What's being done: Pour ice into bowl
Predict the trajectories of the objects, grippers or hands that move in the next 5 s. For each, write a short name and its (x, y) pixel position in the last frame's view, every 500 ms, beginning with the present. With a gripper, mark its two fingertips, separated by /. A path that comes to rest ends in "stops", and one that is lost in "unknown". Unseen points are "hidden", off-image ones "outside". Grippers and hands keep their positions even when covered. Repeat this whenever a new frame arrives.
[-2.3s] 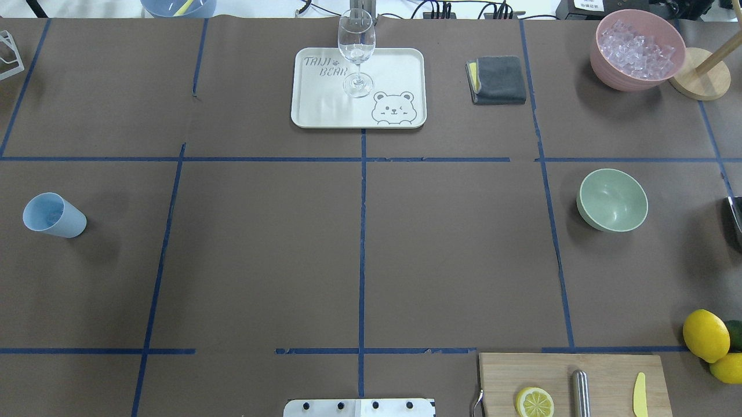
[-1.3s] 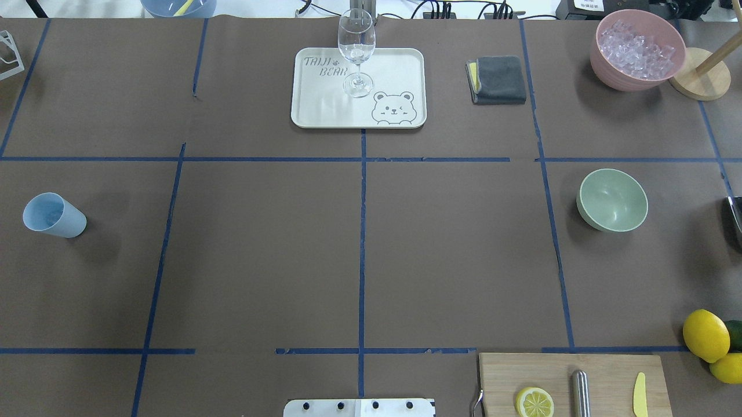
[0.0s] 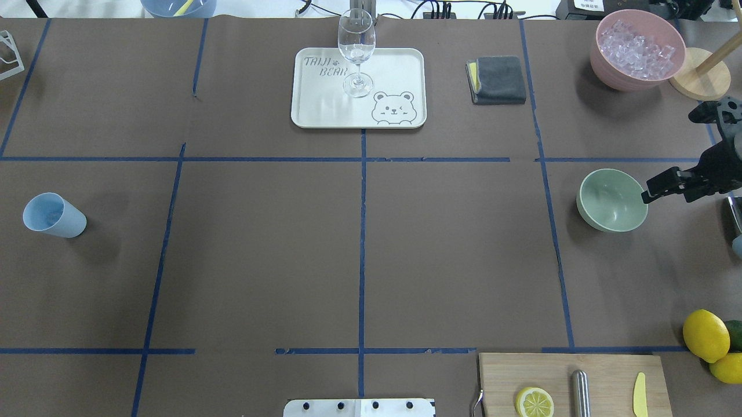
green bowl: (612, 200) (612, 200) (612, 200) (609, 201) (606, 202) (557, 186) (435, 195) (336, 214) (305, 226) (306, 228) (311, 229)
robot's right gripper: (647, 199)/(688, 197) (635, 200)/(672, 200) (625, 201)/(661, 201) (622, 207)/(648, 206) (627, 206)/(631, 206) (594, 188)/(596, 188) (463, 205)/(465, 205) (357, 227)/(359, 228) (334, 242)/(337, 243) (338, 243)/(340, 244) (343, 244)/(345, 245)

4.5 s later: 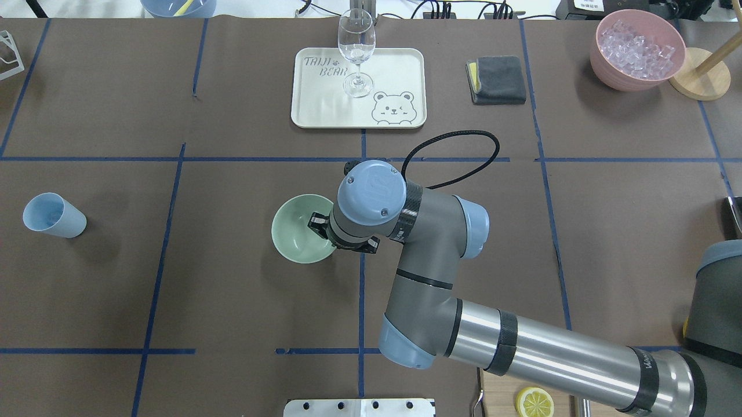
robot's left gripper: outside outside outside outside outside/(35, 179) outside/(26, 203) outside/(31, 224) outside/(47, 241) outside/(46, 245) (18, 242)/(64, 243) (41, 245)/(87, 247)
robot's right gripper: (338, 243)/(340, 244) (343, 244)/(345, 245) (341, 240)/(353, 245) (357, 203)/(399, 223) (469, 164)/(512, 183) (521, 160)/(564, 176) (531, 157)/(574, 173) (536, 159)/(580, 175) (542, 160)/(586, 176) stops

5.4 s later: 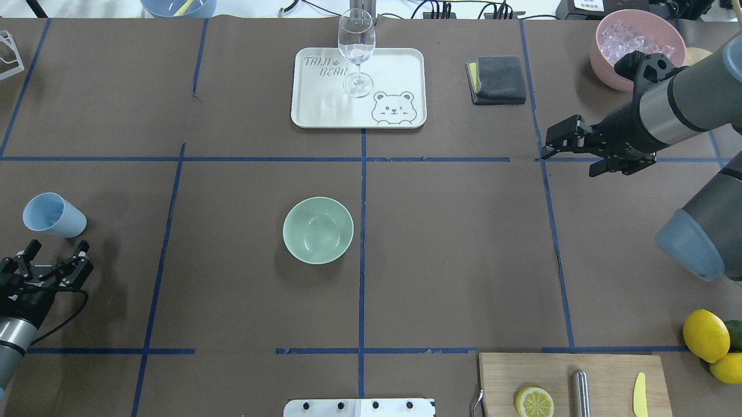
light blue cup: (53, 215) (53, 215) (53, 215) (53, 215) (53, 213) (52, 208) (52, 207) (57, 195) (92, 180) (145, 162) (194, 173)
clear ice cubes: hidden hidden hidden hidden hidden hidden hidden hidden hidden (150, 164) (193, 175)
robot's left gripper: (37, 241)/(83, 242) (33, 231)/(80, 233) (33, 225)/(79, 225) (42, 221)/(87, 221) (48, 215)/(92, 213) (47, 209)/(90, 206) (49, 207)/(88, 204) (56, 190)/(88, 193) (101, 169)/(134, 179) (141, 150)/(177, 164) (195, 161)/(230, 177)

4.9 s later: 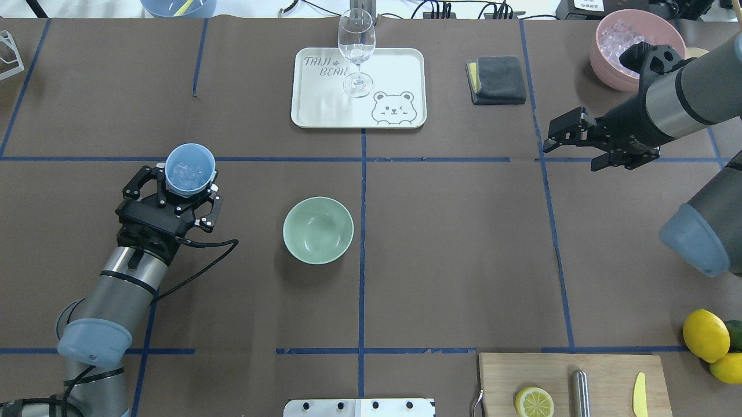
light blue cup: (190, 171) (230, 185) (286, 211) (291, 218) (290, 222) (286, 219) (269, 214) (248, 213) (220, 211) stops
clear ice cubes: (189, 174) (219, 183) hidden hidden hidden (321, 236) stops
robot's left gripper: (188, 159)/(223, 175) (240, 177)/(270, 196) (269, 192)/(289, 215) (281, 199)/(290, 223) (290, 199)/(287, 222) (288, 193)/(277, 213) (281, 186)/(270, 204) (250, 183)/(253, 204) (211, 184)/(218, 203) (199, 183)/(219, 203) (200, 189)/(229, 208)
robot's right gripper: (546, 149)/(590, 166) (546, 150)/(590, 166) (545, 149)/(589, 166) (548, 148)/(592, 165) (552, 148)/(596, 167) (557, 147)/(601, 166) (559, 147)/(602, 167) (559, 143)/(602, 163) stops

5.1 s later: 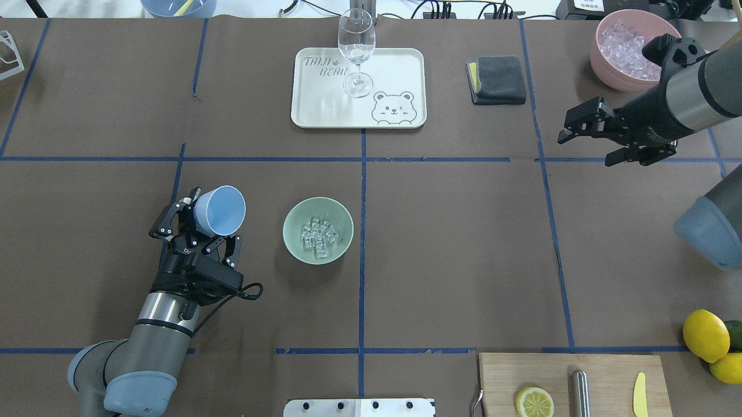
light blue cup: (218, 211) (218, 212) (186, 223) (123, 225) (66, 227) (45, 232) (43, 231) (45, 223) (47, 215) (51, 212) (56, 209)
robot's left gripper: (201, 190)/(231, 209) (205, 199)/(238, 215) (176, 215)/(210, 226) (102, 216)/(138, 222) (61, 222)/(95, 223) (44, 228)/(79, 228) (39, 231)/(71, 230) (40, 218)/(73, 216) (47, 212)/(79, 210) (52, 208)/(83, 206) (59, 208)/(91, 205)

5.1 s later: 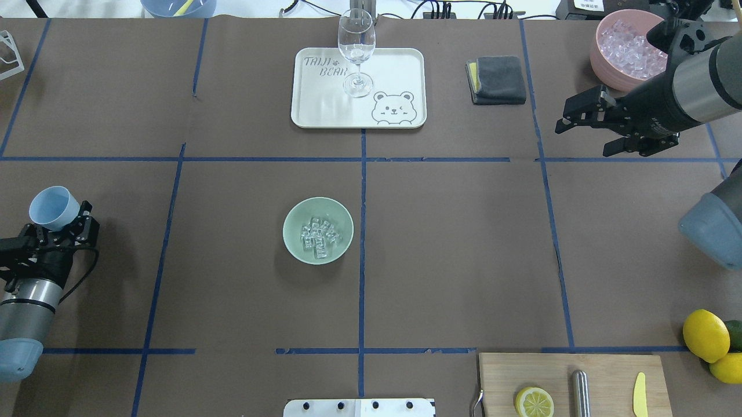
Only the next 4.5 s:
light blue cup: (57, 209) (61, 211) (58, 215) (54, 221) stops
robot's left gripper: (60, 208)/(92, 205) (58, 208)/(93, 206) (43, 208)/(88, 210) (34, 219)/(78, 224) (44, 239)/(84, 250) (17, 272)/(54, 294) outside outside outside outside
robot's right gripper: (558, 130)/(602, 151) (557, 130)/(601, 150) (557, 130)/(601, 150) (557, 130)/(601, 151) (557, 130)/(601, 151) (557, 130)/(601, 152) (532, 134)/(575, 157) (424, 176)/(470, 198) (357, 214)/(401, 231) (336, 223)/(376, 237)

